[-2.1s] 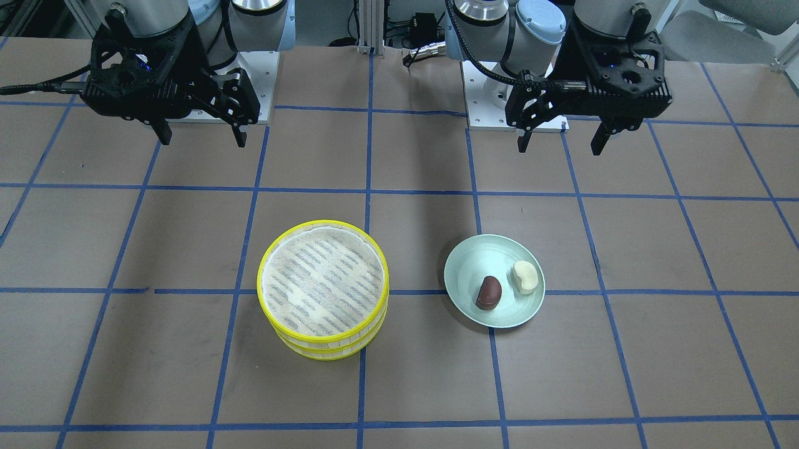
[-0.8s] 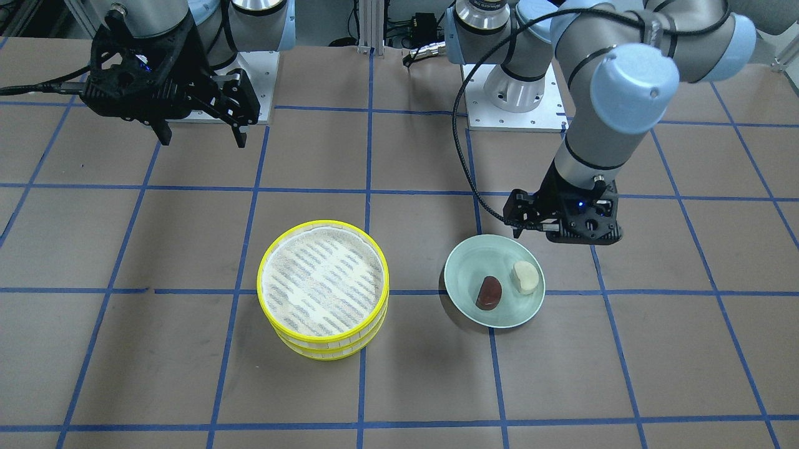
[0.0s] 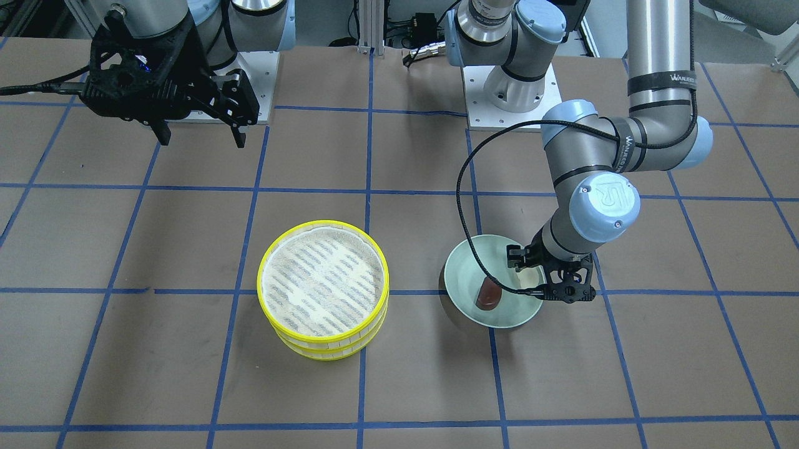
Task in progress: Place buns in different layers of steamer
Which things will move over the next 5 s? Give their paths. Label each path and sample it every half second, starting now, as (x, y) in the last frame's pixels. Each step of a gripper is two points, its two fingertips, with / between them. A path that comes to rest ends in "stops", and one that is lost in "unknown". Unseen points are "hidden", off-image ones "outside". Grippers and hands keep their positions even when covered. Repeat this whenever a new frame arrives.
white bun: (524, 277) (524, 277) (524, 277) (518, 277) (503, 278) (489, 278) (453, 272) (423, 267) stops
robot's left gripper: (546, 267)/(518, 267) (541, 269)/(513, 269) (538, 269)/(512, 269) (529, 271)/(523, 271) (537, 273)/(534, 273) (496, 265)/(494, 265) (435, 257)/(432, 256) (426, 255)/(423, 255) stops
robot's right gripper: (240, 143)/(172, 141) (241, 143)/(172, 141) (241, 143)/(172, 141) (241, 143)/(172, 141) (241, 143)/(172, 141) (240, 143)/(171, 141) (240, 143)/(171, 141) (240, 143)/(171, 141) (240, 143)/(172, 141) (246, 156)/(179, 154) (272, 258)/(217, 254)

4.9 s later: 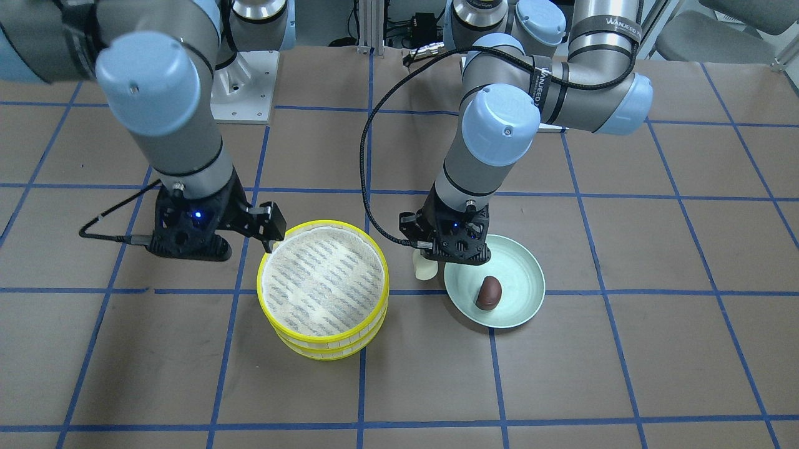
white bun: (424, 264) (424, 264) (424, 264) (424, 264) (412, 270) (373, 288) (335, 311) (322, 307) (315, 297) (309, 286) (308, 286)
yellow-rimmed steamer layer: (323, 284) (323, 284) (312, 275) (281, 239) (236, 206) (162, 177) (152, 170) stops
yellow-rimmed steamer layer: (325, 301) (325, 301) (324, 304) (323, 314) (322, 321) stops
robot's left gripper: (427, 253)/(425, 252) (428, 252)/(425, 252) (428, 252)/(425, 251) (429, 252)/(426, 252) (421, 252)/(419, 252) (371, 273)/(368, 273) (330, 299)/(326, 300) (329, 302)/(311, 307) (344, 294)/(301, 307) (373, 295)/(325, 297) (463, 283)/(413, 281)
robot's right gripper: (269, 245)/(212, 242) (282, 294)/(238, 290) (264, 291)/(256, 291) (241, 244)/(235, 244) (163, 196)/(157, 196) (89, 174)/(83, 175) (83, 168)/(77, 168) stops

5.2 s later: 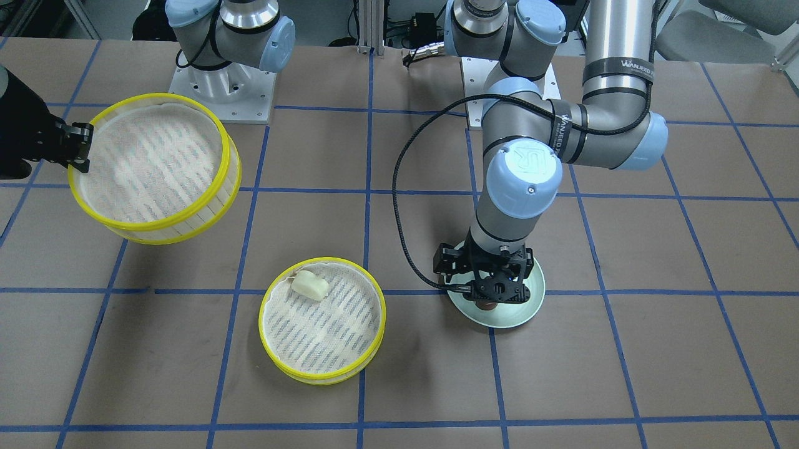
yellow-rimmed steamer layer: (155, 168) (208, 201) (260, 233) (286, 271) (311, 308) (318, 311) (317, 306) (314, 304) (311, 301) stops
robot's left gripper: (498, 281)/(449, 278) (507, 284)/(465, 282) (501, 281)/(462, 280) (495, 284)/(479, 284) (492, 285)/(488, 285) (500, 284)/(495, 284) stops
robot's right gripper: (87, 167)/(81, 167) (122, 179)/(116, 179) (196, 221)/(190, 220) (234, 277)/(229, 276) (254, 300)/(249, 300) (263, 299)/(258, 299) (256, 297)/(251, 296) (253, 299)/(248, 298) (252, 292)/(247, 291) stops

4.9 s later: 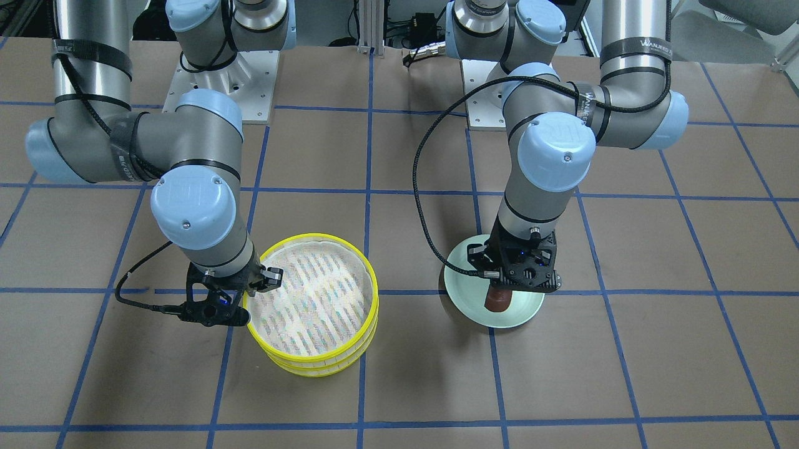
brown bun: (498, 296) (496, 296) (493, 295) (473, 297) (435, 298) (373, 293) (352, 296) (334, 299) (318, 302) stops
robot's left gripper: (501, 283)/(495, 283) (500, 282)/(494, 282) (498, 282)/(492, 282) (486, 282)/(480, 282) (436, 285)/(431, 285) (370, 279)/(364, 280) (338, 277)/(329, 279) (357, 275)/(314, 284) (462, 285)/(409, 287) (565, 232)/(507, 231) (586, 166)/(525, 166)
robot's right gripper: (253, 290)/(248, 289) (257, 286)/(239, 284) (248, 219)/(186, 214) (241, 141)/(171, 140) (244, 123)/(175, 123) stops

